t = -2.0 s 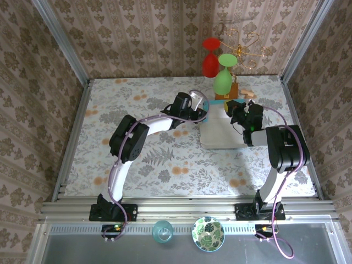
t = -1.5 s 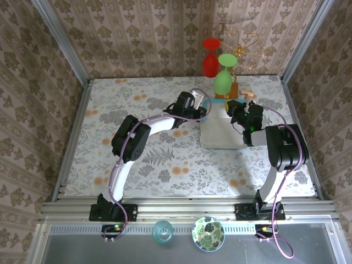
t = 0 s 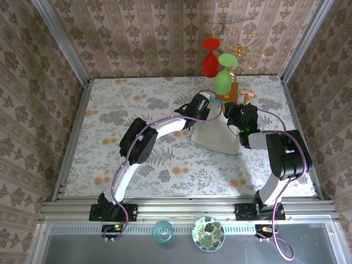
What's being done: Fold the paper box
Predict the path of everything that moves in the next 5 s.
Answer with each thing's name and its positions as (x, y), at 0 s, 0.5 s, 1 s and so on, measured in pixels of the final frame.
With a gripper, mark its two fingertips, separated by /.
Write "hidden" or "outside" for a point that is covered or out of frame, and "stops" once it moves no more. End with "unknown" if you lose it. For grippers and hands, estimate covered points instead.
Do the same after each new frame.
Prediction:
blue and white paper box: (218, 127) (214, 128) (211, 129) (207, 130) (204, 130) (205, 130) (205, 130) (204, 128) (199, 130) (194, 131) (193, 132)
robot's left gripper: (202, 109)/(202, 109) (199, 109)/(200, 110) (192, 112)/(192, 113) (183, 115)/(184, 115) (186, 113)/(186, 113) (186, 113)/(186, 114) (186, 114)/(186, 114) (185, 113)/(185, 113) (184, 112)/(184, 112) (176, 115)/(176, 116) (176, 116)/(176, 116)
robot's right gripper: (223, 103)/(223, 104) (221, 105)/(221, 106) (237, 99)/(236, 106) (234, 104)/(234, 110) (229, 104)/(230, 109) (228, 104)/(229, 111) (248, 112)/(251, 116) (233, 118)/(236, 120) (226, 121)/(230, 123) (216, 123)/(220, 123) (213, 121)/(219, 121)

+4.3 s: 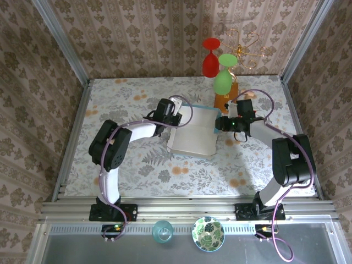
blue and white paper box: (195, 131) (193, 131) (192, 132) (190, 133) (187, 135) (184, 136) (184, 136) (184, 136) (185, 135) stops
robot's left gripper: (177, 115)/(178, 115) (176, 116)/(176, 116) (176, 115)/(176, 115) (171, 117)/(172, 118) (168, 120)/(168, 120) (168, 120)/(168, 120) (168, 120)/(168, 120) (169, 119)/(169, 119) (169, 119)/(170, 119) stops
robot's right gripper: (216, 124)/(221, 124) (213, 120)/(218, 120) (214, 122)/(219, 121) (216, 129)/(223, 129) (214, 132)/(219, 133) (207, 127)/(211, 127) (204, 125)/(209, 125) (204, 124)/(209, 123) (207, 123)/(208, 123) (210, 123)/(210, 123) (211, 124)/(212, 124)

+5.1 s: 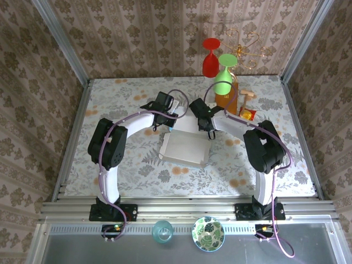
robot's left gripper: (172, 119)/(172, 119) (172, 119)/(173, 119) (172, 119)/(173, 119) (170, 121)/(173, 122) (171, 122)/(171, 123) (167, 123)/(173, 125) (166, 116)/(173, 117) (166, 114)/(173, 116) (172, 116)/(177, 118) (174, 118)/(174, 118) (175, 116)/(176, 116)

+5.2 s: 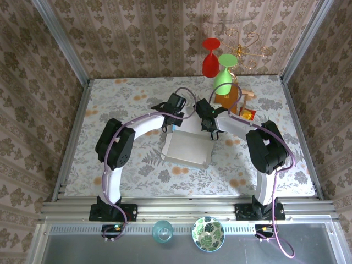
blue and white paper box: (190, 136) (189, 136) (186, 135) (186, 135) (185, 136) (185, 136) (184, 136) (180, 139) (181, 138) (186, 135) (186, 137)
robot's left gripper: (175, 116)/(176, 117) (158, 106)/(167, 104) (161, 113)/(168, 105) (166, 113)/(171, 107) (167, 113)/(170, 109) (167, 112)/(170, 109) (167, 112)/(169, 109) (168, 111)/(170, 108) (171, 101)/(179, 98) (143, 117)/(154, 113) (156, 134)/(164, 129)
robot's right gripper: (214, 126)/(214, 126) (214, 125)/(214, 126) (208, 124)/(209, 124) (208, 123)/(208, 123) (207, 123)/(209, 123) (206, 119)/(218, 121) (210, 113)/(218, 119) (208, 116)/(211, 120) (219, 136)/(224, 141) (223, 131)/(229, 137) (222, 129)/(229, 133)

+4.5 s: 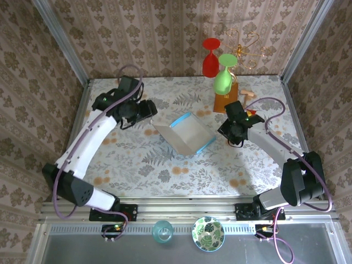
blue and white paper box: (186, 135) (186, 137) (187, 139) (178, 130) (172, 131) (175, 134) stops
robot's left gripper: (143, 117)/(154, 112) (155, 134)/(164, 129) (161, 130)/(161, 130) (158, 112)/(159, 112) (168, 104)/(168, 105) (178, 113)/(178, 113) (180, 113)/(180, 113) (179, 113)/(179, 113) (179, 113)/(180, 114) (159, 88)/(169, 97) (128, 116)/(134, 110)
robot's right gripper: (223, 131)/(229, 137) (222, 128)/(229, 133) (223, 131)/(230, 135) (220, 128)/(227, 132) (209, 115)/(214, 119) (211, 111)/(216, 117) (210, 121)/(217, 122) (195, 118)/(201, 115) (193, 118)/(195, 117) (194, 117)/(195, 117) (195, 114)/(195, 114)

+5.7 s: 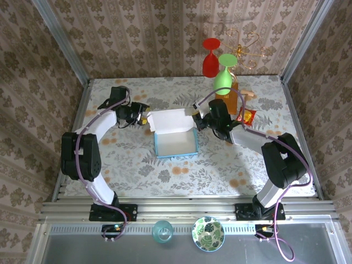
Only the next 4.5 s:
robot's left gripper: (148, 119)/(150, 111) (152, 122)/(154, 114) (155, 121)/(156, 114) (154, 114)/(155, 107) (155, 113)/(155, 106) (157, 117)/(156, 109) (155, 118)/(153, 111) (155, 117)/(154, 112) (157, 123)/(156, 118) (158, 126)/(158, 123)
robot's right gripper: (194, 115)/(194, 114) (192, 114)/(192, 114) (194, 112)/(194, 112) (193, 104)/(194, 104) (194, 107)/(195, 107) (195, 107)/(196, 107) (193, 110)/(194, 110) (194, 111)/(194, 111) (195, 115)/(196, 115) (197, 118)/(197, 118)

